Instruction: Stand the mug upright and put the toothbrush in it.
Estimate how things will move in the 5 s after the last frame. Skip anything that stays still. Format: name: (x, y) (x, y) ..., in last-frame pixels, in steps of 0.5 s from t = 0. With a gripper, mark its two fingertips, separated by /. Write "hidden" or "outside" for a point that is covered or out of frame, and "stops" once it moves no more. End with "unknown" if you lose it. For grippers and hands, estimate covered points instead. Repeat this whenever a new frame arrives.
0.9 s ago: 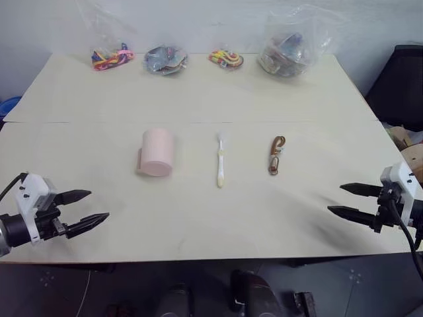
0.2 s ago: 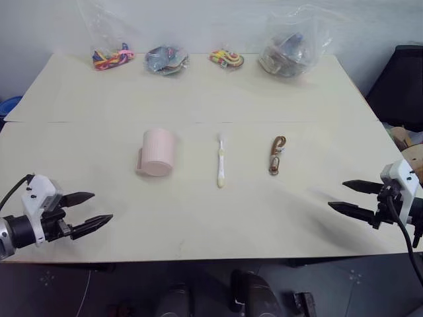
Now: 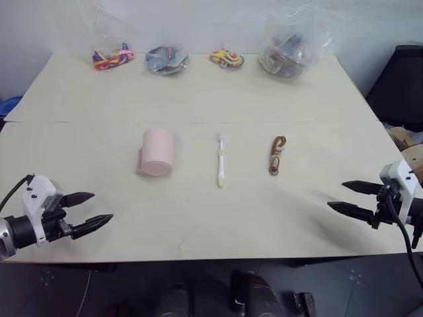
pink mug: (157, 153) (157, 153) (155, 153) (152, 154) (152, 154) (150, 154) (161, 152) (161, 151) (164, 151) (171, 152) (176, 143)
brown lanyard strap: (276, 155) (276, 155) (275, 154) (272, 153) (305, 155) (348, 166) hidden hidden hidden hidden hidden
left gripper: (95, 194)/(114, 215) (114, 184)/(132, 204) (178, 162)/(190, 192) (184, 158)/(195, 188) (193, 154)/(204, 184) (197, 143)/(210, 173) (153, 137)/(158, 146) (137, 148)/(141, 151) (147, 150)/(150, 154) (156, 153)/(159, 158) (156, 141)/(160, 143)
right gripper: (341, 184)/(327, 203) (322, 165)/(304, 180) (278, 152)/(255, 157) (273, 158)/(263, 160) (303, 151)/(294, 154) (340, 134)/(320, 139) (284, 137)/(272, 161) (251, 144)/(244, 176) (246, 139)/(239, 173) (247, 138)/(238, 172) (250, 139)/(239, 169)

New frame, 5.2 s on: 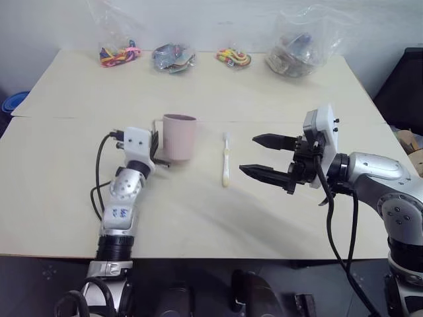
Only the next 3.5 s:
pink mug: (178, 137) (185, 153) (181, 153) (168, 156) (162, 157) (162, 157) (156, 158) (151, 160)
white and yellow toothbrush: (226, 159) (223, 159) (221, 160) (209, 160) (203, 161) (203, 159) (174, 114) (144, 96)
brown lanyard strap: hidden hidden (371, 170) (362, 165) (355, 161) (355, 161) (349, 158) (344, 156)
left gripper: (153, 131)/(158, 131) (145, 144)/(165, 151) (121, 144)/(138, 171) (108, 137)/(116, 174) (105, 136)/(112, 173) (106, 136)/(113, 173) (99, 135)/(108, 169) (93, 134)/(105, 166)
right gripper: (252, 139)/(239, 166) (251, 143)/(239, 169) (242, 142)/(225, 160) (223, 141)/(206, 150) (208, 146)/(198, 151) (200, 153)/(196, 156) (172, 109)/(167, 111) (142, 91)/(137, 94)

